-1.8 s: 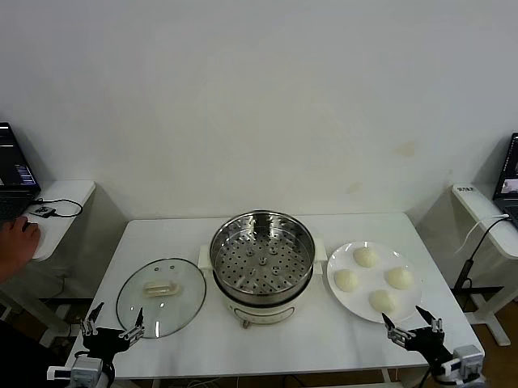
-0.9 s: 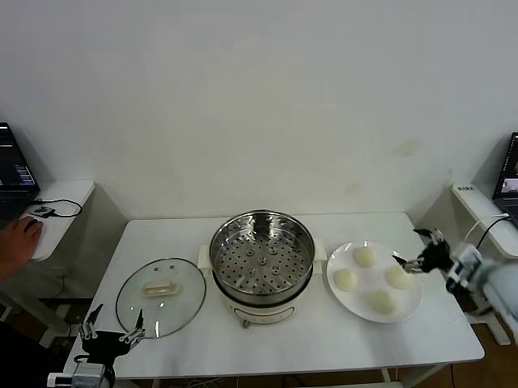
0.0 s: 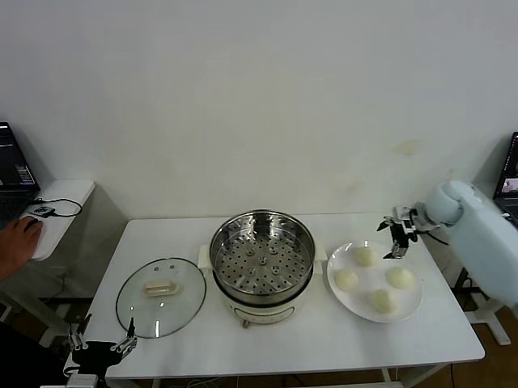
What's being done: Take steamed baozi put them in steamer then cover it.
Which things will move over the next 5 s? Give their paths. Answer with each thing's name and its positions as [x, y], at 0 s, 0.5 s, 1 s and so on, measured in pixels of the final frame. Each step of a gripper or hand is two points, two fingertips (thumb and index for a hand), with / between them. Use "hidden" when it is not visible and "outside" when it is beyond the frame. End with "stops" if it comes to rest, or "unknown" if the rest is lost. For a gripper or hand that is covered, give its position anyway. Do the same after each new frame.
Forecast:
white baozi: [366, 256] [366, 256] [366, 256] [366, 256] [369, 243] [352, 215] [305, 205] [265, 220] [257, 229] [254, 234] [253, 236]
robot's left gripper: [90, 316]/[132, 319] [93, 324]/[134, 327] [95, 327]/[136, 330] [97, 329]/[136, 332] [99, 327]/[138, 330] [94, 316]/[135, 320] [93, 311]/[134, 314] [93, 317]/[135, 320] [93, 322]/[134, 324] [94, 324]/[135, 326] [96, 324]/[137, 327]
robot's right gripper: [375, 234]/[381, 260] [365, 242]/[372, 266] [365, 245]/[371, 268] [367, 246]/[370, 264] [373, 232]/[376, 249] [340, 194]/[344, 213] [283, 199]/[293, 216] [252, 220]/[271, 232] [245, 229]/[266, 235] [244, 233]/[264, 238] [240, 221]/[267, 232]

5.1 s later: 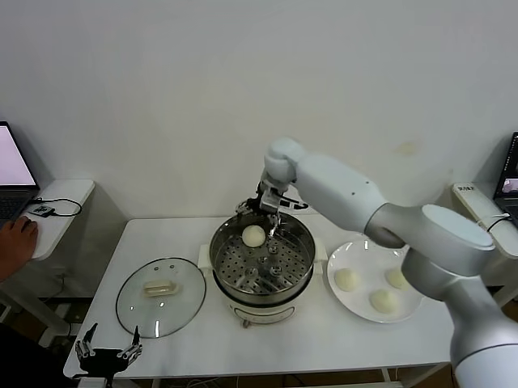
white baozi: [346, 280] [346, 280] [346, 280] [346, 280] [346, 280] [346, 280] [346, 280] [346, 279] [338, 257] [319, 221] [265, 230]
human hand: [6, 223]/[23, 216] [7, 223]/[24, 216] [11, 222]/[29, 217] [16, 220]/[37, 216] [16, 220]/[37, 216] [16, 220]/[37, 216] [16, 220]/[37, 216] [16, 220]/[37, 216] [14, 220]/[34, 217] [9, 221]/[27, 218] [7, 220]/[26, 215]
robot's left gripper: [97, 324]/[137, 327] [100, 321]/[140, 325] [101, 322]/[141, 326] [103, 325]/[143, 329] [103, 328]/[143, 332] [104, 332]/[142, 335] [104, 334]/[142, 337] [104, 335]/[142, 338] [102, 329]/[140, 333] [99, 321]/[138, 324] [92, 314]/[133, 317]
robot's right gripper: [242, 215]/[268, 228] [294, 193]/[306, 221] [352, 221]/[358, 249] [359, 253]/[365, 280] [352, 264]/[357, 291] [348, 266]/[352, 292] [346, 269]/[350, 294] [348, 270]/[351, 289] [351, 242]/[354, 262] [308, 213]/[312, 234] [258, 226]/[263, 246]

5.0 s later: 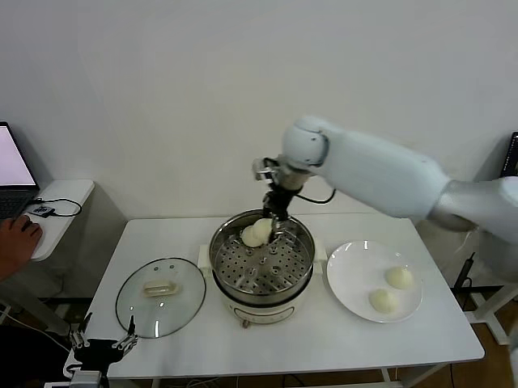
white baozi: [265, 230] [239, 245] [231, 257] stops
white baozi: [383, 301] [383, 301] [383, 301] [383, 301] [383, 301] [383, 301] [383, 301] [383, 300] [385, 299] [386, 298] [377, 280]
robot's left gripper: [92, 314]/[133, 317] [95, 314]/[136, 316] [98, 315]/[138, 316] [101, 312]/[142, 315] [105, 315]/[145, 318] [107, 319]/[146, 322] [109, 322]/[148, 325] [108, 325]/[147, 328] [108, 328]/[147, 331] [111, 329]/[149, 332] [114, 325]/[152, 327]
robot's right gripper: [258, 226]/[263, 246] [235, 241]/[240, 260] [229, 244]/[234, 267] [247, 226]/[254, 252] [317, 215]/[325, 243] [361, 250]/[370, 278] [369, 272]/[379, 299] [378, 282]/[388, 310] [380, 288]/[389, 315] [384, 294]/[390, 312] [385, 277]/[390, 292]

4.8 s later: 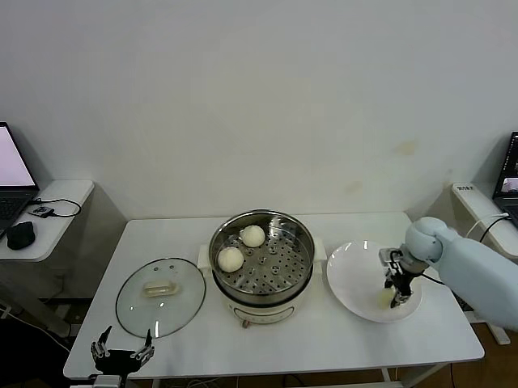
white baozi: [387, 297] [363, 254] [335, 243] [303, 254] [271, 265] [261, 273] [256, 280] stops
robot's right gripper: [388, 290]/[392, 306] [364, 246]/[370, 261] [306, 213]/[317, 227] [269, 239]/[286, 247] [256, 265]/[275, 268] [249, 282]/[267, 283] [241, 280]/[270, 285] [263, 227]/[290, 248] [338, 209]/[350, 238] [369, 238]/[378, 265] [385, 258]/[394, 284]

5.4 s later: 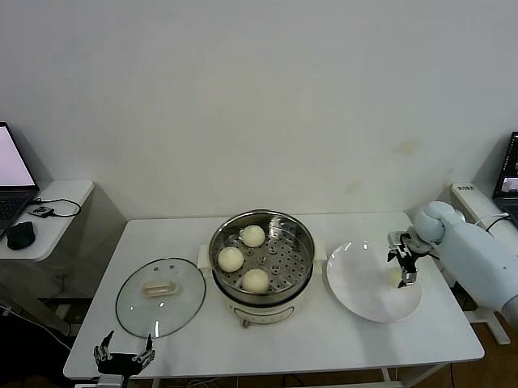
white baozi: [399, 277] [399, 277] [399, 276] [399, 274] [386, 252] [356, 222] [307, 213] [287, 239] [283, 253] stops
robot's left gripper: [113, 332]/[150, 335] [114, 334]/[151, 336] [113, 335]/[150, 337] [114, 335]/[150, 338] [116, 331]/[152, 333] [109, 318]/[147, 321] [105, 307]/[144, 309] [106, 304]/[144, 306] [108, 306]/[147, 308] stops
robot's right gripper: [391, 263]/[400, 288] [394, 263]/[402, 288] [397, 268]/[404, 291] [397, 267]/[403, 286] [394, 248]/[399, 267] [348, 207]/[353, 227] [302, 209]/[308, 230] [284, 235]/[292, 255] [283, 246]/[290, 266] [282, 238]/[290, 264] [275, 190]/[272, 219]

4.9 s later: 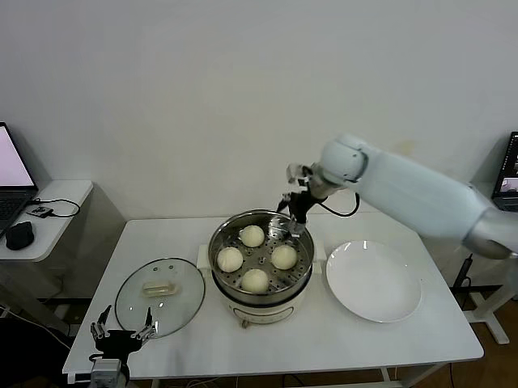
robot's left gripper: [110, 307]/[149, 308] [117, 301]/[155, 304] [118, 298]/[155, 303] [122, 283]/[158, 292] [147, 275]/[165, 292] [155, 277]/[161, 297] [148, 272]/[153, 293] [151, 269]/[156, 291] [150, 260]/[157, 281] [148, 260]/[155, 279] [150, 269]/[152, 276]
robot's right gripper: [278, 211]/[280, 239] [314, 149]/[292, 172] [384, 183]/[353, 189] [404, 255]/[374, 255] [405, 276]/[374, 275] [402, 281]/[370, 280] [400, 285]/[369, 285] [402, 288]/[370, 287] [405, 289]/[373, 288] [407, 290]/[374, 290] [408, 293]/[375, 292]

